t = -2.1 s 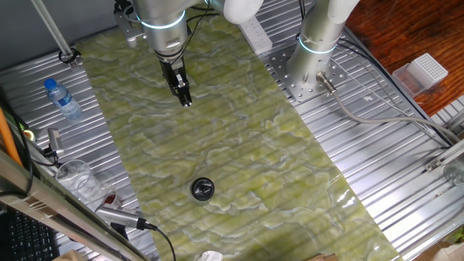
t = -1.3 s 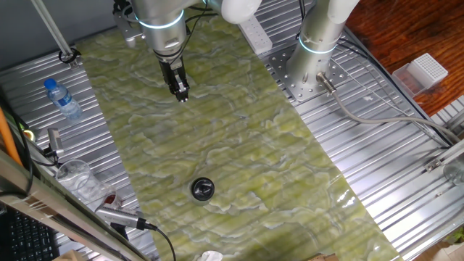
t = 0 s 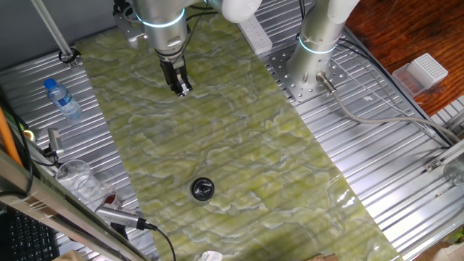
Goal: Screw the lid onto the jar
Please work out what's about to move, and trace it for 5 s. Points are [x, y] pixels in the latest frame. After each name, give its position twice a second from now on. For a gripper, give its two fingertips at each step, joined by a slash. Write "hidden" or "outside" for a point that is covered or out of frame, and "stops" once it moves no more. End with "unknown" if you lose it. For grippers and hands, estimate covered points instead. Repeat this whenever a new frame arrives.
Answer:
gripper: [180, 98]/[180, 98] [182, 97]/[182, 97] [178, 103]/[178, 103] [181, 112]/[181, 112] [185, 128]/[185, 128] [185, 127]/[185, 127] [185, 127]/[185, 127] [185, 127]/[185, 127] [186, 128]/[184, 127] [188, 131]/[182, 127] [194, 145]/[174, 128]

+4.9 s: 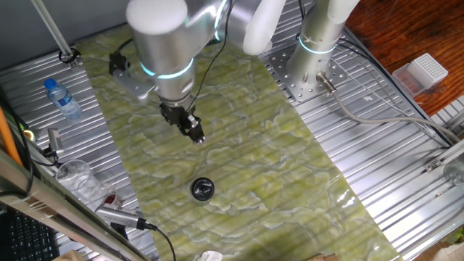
gripper: [192, 141]/[176, 128] [201, 152]/[176, 131] [210, 160]/[191, 142] [215, 172]/[197, 152] [216, 177]/[196, 157] [211, 184]/[194, 167] [217, 193]/[200, 175] [221, 196]/[201, 175] [215, 197]/[201, 181] [214, 197]/[200, 182] [210, 194]/[203, 186]

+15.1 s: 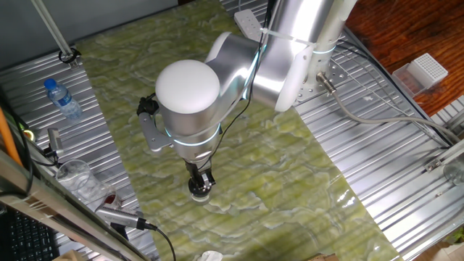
gripper: [202, 184]/[198, 177] [201, 185]/[198, 177] [201, 185]/[198, 177] [200, 185]/[199, 177] [200, 184]/[198, 176] [200, 185]/[198, 177] [201, 187]/[198, 176] [205, 191]/[194, 169] [207, 187]/[191, 173] [209, 184]/[189, 177] [210, 179]/[188, 181]

